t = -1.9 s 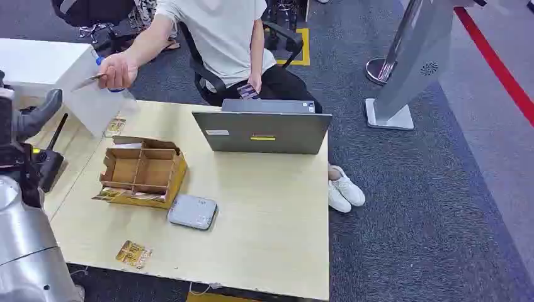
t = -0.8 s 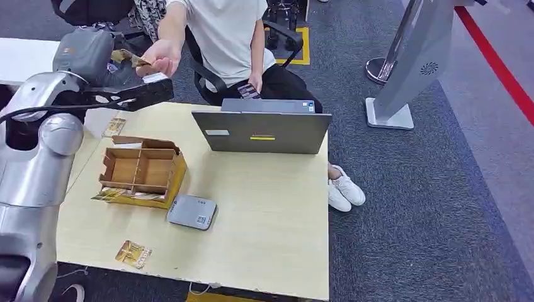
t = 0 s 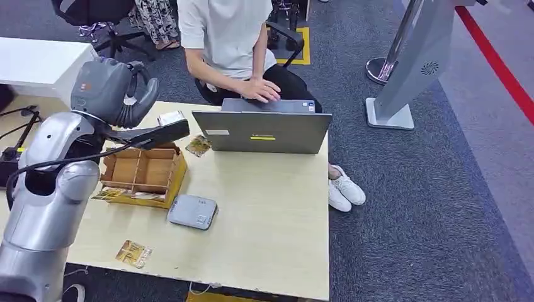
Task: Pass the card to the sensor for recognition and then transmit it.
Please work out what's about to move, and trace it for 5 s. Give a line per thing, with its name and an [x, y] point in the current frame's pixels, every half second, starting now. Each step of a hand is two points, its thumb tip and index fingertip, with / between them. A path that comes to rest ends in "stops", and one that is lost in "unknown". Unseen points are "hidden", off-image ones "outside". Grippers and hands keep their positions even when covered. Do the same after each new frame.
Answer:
gold printed card: [199, 146] [280, 167] stops
gold printed card: hidden hidden hidden hidden hidden hidden hidden hidden [197, 108] [166, 111] [147, 109]
gray robot hand: [154, 81]/[142, 67] [151, 83]/[140, 71] [179, 164]/[174, 136] [169, 159]/[163, 120] [159, 153]/[151, 104] [149, 147]/[139, 88] [149, 147]/[139, 88] [148, 146]/[138, 87] [148, 142]/[137, 83] [151, 129]/[140, 70] [151, 115]/[143, 75]
human hand on the left: [265, 85]/[280, 91] [199, 150]/[199, 162] [224, 166]/[232, 178] [231, 165]/[241, 177] [238, 163]/[249, 177] [245, 162]/[258, 177] [182, 128]/[173, 136] [174, 110]/[162, 114] [193, 104]/[187, 108] [164, 108]/[157, 113] [148, 106]/[145, 115]

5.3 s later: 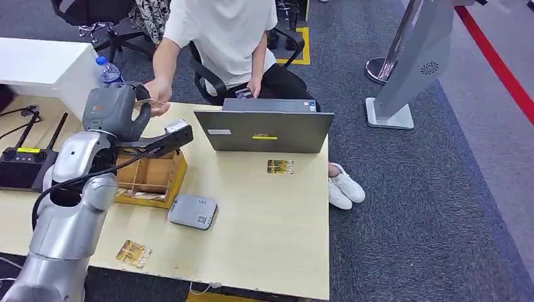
gold printed card: [147, 102] [164, 137] [182, 173] [192, 197] [195, 201] [169, 144] [136, 76] [144, 68] [174, 91] [194, 110] [198, 116]
gray robot hand: [147, 105]/[145, 94] [164, 141]/[163, 130] [182, 176]/[181, 165] [193, 200]/[193, 189] [196, 204]/[196, 193] [175, 151]/[175, 140] [143, 83]/[140, 68] [139, 91]/[139, 67] [151, 144]/[159, 106] [159, 186]/[170, 143] [145, 205]/[152, 162]
human hand on the left: [150, 98]/[153, 113] [190, 96]/[193, 108] [229, 93]/[234, 104] [259, 91]/[266, 102] [272, 93]/[282, 102] [268, 89]/[274, 98] [185, 65]/[188, 78] [148, 66]/[148, 79] [174, 92]/[171, 102] [191, 109]/[189, 118] [195, 112]/[196, 122]

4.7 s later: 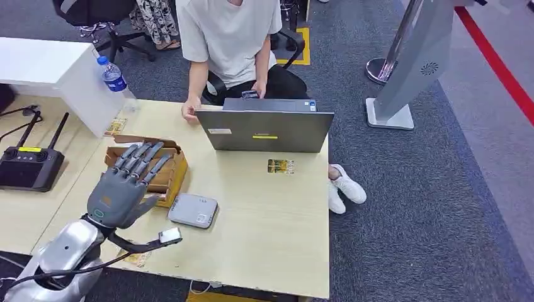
gray robot hand: [159, 197]/[169, 156] [135, 211]/[141, 166] [141, 214]/[144, 169] [143, 211]/[146, 166] [146, 208]/[148, 163] [147, 205]/[148, 166] [147, 200]/[145, 175] [148, 195]/[143, 185] [145, 176]/[138, 169] [120, 128]/[115, 117] [125, 162]/[122, 138]
human hand on the left: [194, 112]/[194, 121] [196, 113]/[197, 123] [197, 113]/[197, 123] [196, 112]/[194, 120] [195, 111]/[192, 118] [194, 111]/[190, 116] [194, 111]/[190, 116] [194, 111]/[189, 116] [185, 109]/[180, 123] [178, 128]/[171, 133] [175, 132]/[164, 135]

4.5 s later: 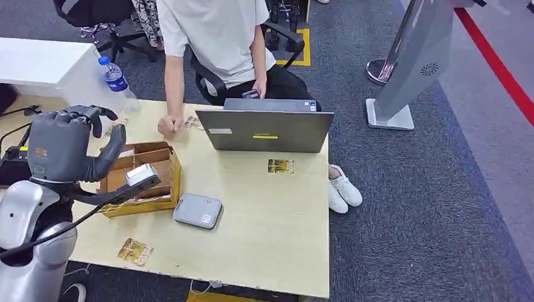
gray robot hand: [120, 128]/[115, 117] [125, 162]/[122, 138] [130, 197]/[129, 158] [135, 232]/[136, 179] [133, 217]/[128, 168] [142, 214]/[135, 166] [147, 216]/[139, 167] [149, 219]/[143, 168] [147, 218]/[139, 166] stops
human hand on the left: [178, 128]/[171, 133] [175, 132]/[164, 135] [173, 136]/[158, 138] [171, 140]/[151, 141] stops

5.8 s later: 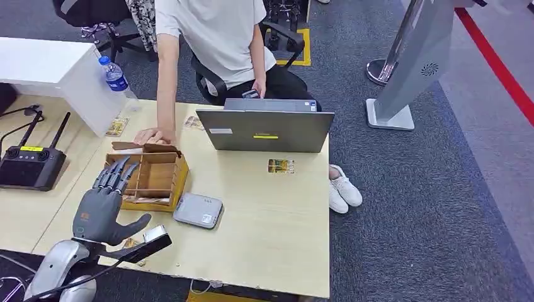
gold printed card: [141, 200] [141, 200] [141, 200] [141, 200] [141, 200] [141, 200] [142, 199] [146, 196] [149, 194] [138, 140] [127, 87]
gray robot hand: [149, 217]/[138, 164] [143, 225]/[134, 173] [121, 236]/[117, 185] [108, 235]/[107, 184] [117, 228]/[115, 179] [130, 222]/[128, 173] [140, 214]/[137, 173] [142, 206]/[140, 179] [145, 197]/[143, 185] [133, 146]/[131, 135] [120, 95]/[118, 84]
human hand on the left: [171, 140]/[153, 142] [171, 140]/[153, 142] [172, 141]/[153, 142] [173, 141]/[154, 142] [173, 141]/[154, 142] [173, 141]/[154, 142] [173, 141]/[154, 142] [173, 141]/[154, 142] [174, 141]/[154, 142] [145, 107]/[139, 118] [117, 73]/[125, 94]

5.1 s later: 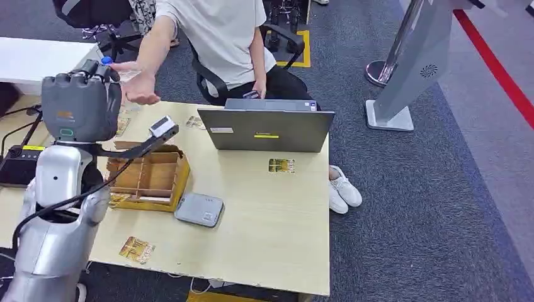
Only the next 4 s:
gold printed card: [124, 76] [145, 79] [196, 106] [172, 158] [154, 199] stops
gray laptop: [266, 127] [266, 127] [266, 127] [266, 127] [266, 127] [266, 127] [267, 126] [268, 119] [267, 111]
gray robot hand: [118, 85]/[115, 74] [129, 85]/[119, 53] [94, 118]/[55, 58] outside outside outside outside outside outside
human hand on the left: [112, 66]/[122, 89] [145, 77]/[136, 84] [187, 102]/[185, 110] [173, 156]/[170, 166] [177, 194]/[175, 205] [239, 167]/[248, 181] [234, 132]/[250, 145] [209, 87]/[228, 94] [210, 81]/[229, 83]

